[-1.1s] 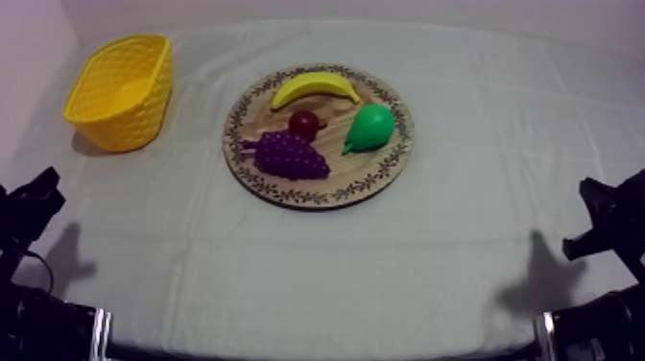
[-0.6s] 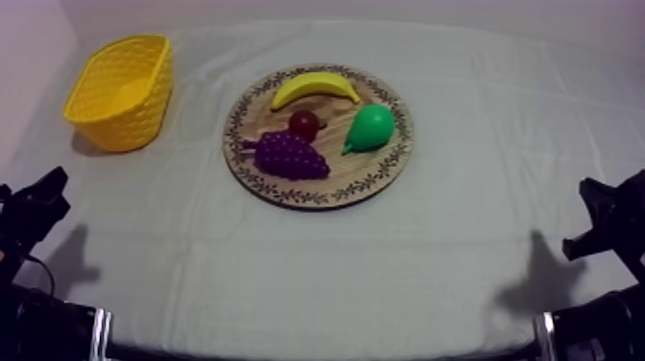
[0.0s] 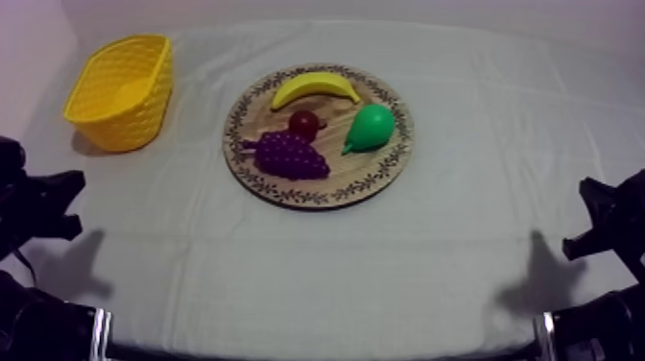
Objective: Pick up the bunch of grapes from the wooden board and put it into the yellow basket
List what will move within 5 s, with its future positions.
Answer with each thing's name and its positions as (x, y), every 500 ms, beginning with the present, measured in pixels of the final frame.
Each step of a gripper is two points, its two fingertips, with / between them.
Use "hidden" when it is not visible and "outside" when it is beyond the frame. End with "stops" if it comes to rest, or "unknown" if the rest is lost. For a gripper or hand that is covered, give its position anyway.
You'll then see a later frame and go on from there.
purple grape bunch: (288, 155) (288, 155) (288, 155) (288, 155) (288, 155) (288, 155) (288, 155) (288, 155) (288, 154) (287, 151) (280, 131)
robot's left gripper: (80, 186)/(80, 186) (84, 122)/(84, 122) (161, 83)/(161, 83) (244, 104)/(245, 108) (254, 98)/(267, 141) (262, 104)/(279, 158) (269, 113)/(286, 165) (274, 124)/(290, 174) (273, 129)/(289, 177) (270, 138)/(285, 178) (255, 126)/(274, 167)

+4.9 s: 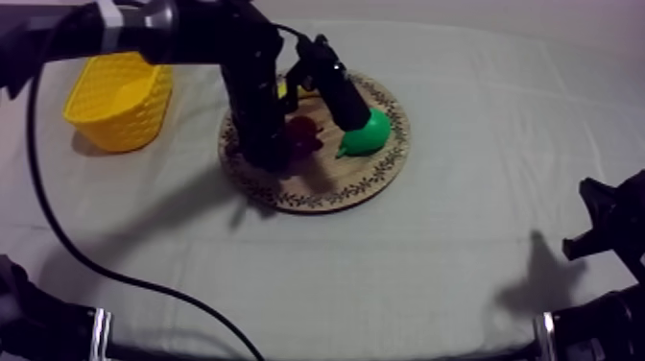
purple grape bunch: (280, 145) (279, 77) (221, 26) (136, 19) (103, 29) (121, 69) (132, 82) (142, 95) stops
small red fruit: (301, 130) (324, 142) (320, 149) (321, 147) (326, 142) stops
robot's left gripper: (259, 132)/(276, 172) (250, 68)/(275, 113) (199, 24)/(233, 52) (120, 27)/(158, 36) (81, 38)/(119, 38) (100, 76)/(137, 74) (97, 90)/(145, 84) (70, 78)/(122, 68) (47, 97)/(82, 94) (43, 156)/(51, 155) (51, 188)/(52, 188)

